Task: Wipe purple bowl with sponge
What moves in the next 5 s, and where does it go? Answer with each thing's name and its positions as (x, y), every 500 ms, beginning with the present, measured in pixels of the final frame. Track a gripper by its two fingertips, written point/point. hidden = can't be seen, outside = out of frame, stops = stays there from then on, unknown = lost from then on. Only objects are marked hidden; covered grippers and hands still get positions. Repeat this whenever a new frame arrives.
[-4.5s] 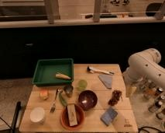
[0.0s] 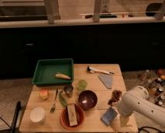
blue sponge: (109, 116) (109, 116) (109, 116) (109, 116) (109, 117) (109, 117) (109, 118) (109, 116) (110, 115) (110, 113) (110, 111)
robot's right gripper: (121, 124)/(112, 104) (120, 124)/(111, 105) (120, 125)/(110, 106) (119, 125)/(108, 107) (116, 125)/(104, 108) (116, 126)/(105, 110) (113, 120)/(109, 114) (111, 117)/(110, 115) (111, 117)/(110, 115) (111, 114)/(110, 113) (112, 110)/(111, 109)

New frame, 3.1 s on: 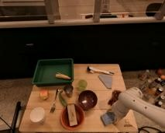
blue sponge: (109, 118) (109, 116) (110, 114) (110, 113) (110, 111) (109, 107) (107, 105) (105, 102) (103, 100) (101, 98) (99, 95)
robot's right gripper: (112, 119)/(110, 115) (111, 117)/(110, 116) (111, 116)/(110, 115) (111, 114)/(110, 113) (112, 109)/(111, 108) (112, 105)/(110, 104) (108, 103)/(107, 102) (104, 100)/(103, 99) (102, 96)/(101, 95) (101, 93)/(100, 92) (100, 91)/(99, 90)

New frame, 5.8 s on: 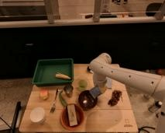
blue sponge: (96, 92) (92, 94) (88, 95) (87, 100) (90, 102) (89, 99) (87, 100) (88, 104) (90, 103) (86, 99) (88, 100)
robot's right gripper: (98, 89)/(97, 88) (94, 92)/(93, 91) (89, 93)/(88, 93) (87, 98)/(85, 97) (90, 100)/(89, 100) (91, 96)/(90, 96) (85, 96)/(83, 96) (86, 103)/(85, 103) (92, 99)/(91, 99) (86, 96)/(84, 96) (82, 101)/(81, 101)

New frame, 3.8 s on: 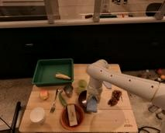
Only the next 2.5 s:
blue sponge: (92, 105) (88, 101) (87, 99) (90, 101) (91, 101) (88, 98)
robot's right gripper: (92, 102)/(90, 102) (90, 96)/(89, 96) (82, 98)/(81, 98) (87, 102)/(85, 102) (91, 97)/(90, 97) (84, 96)/(83, 96)

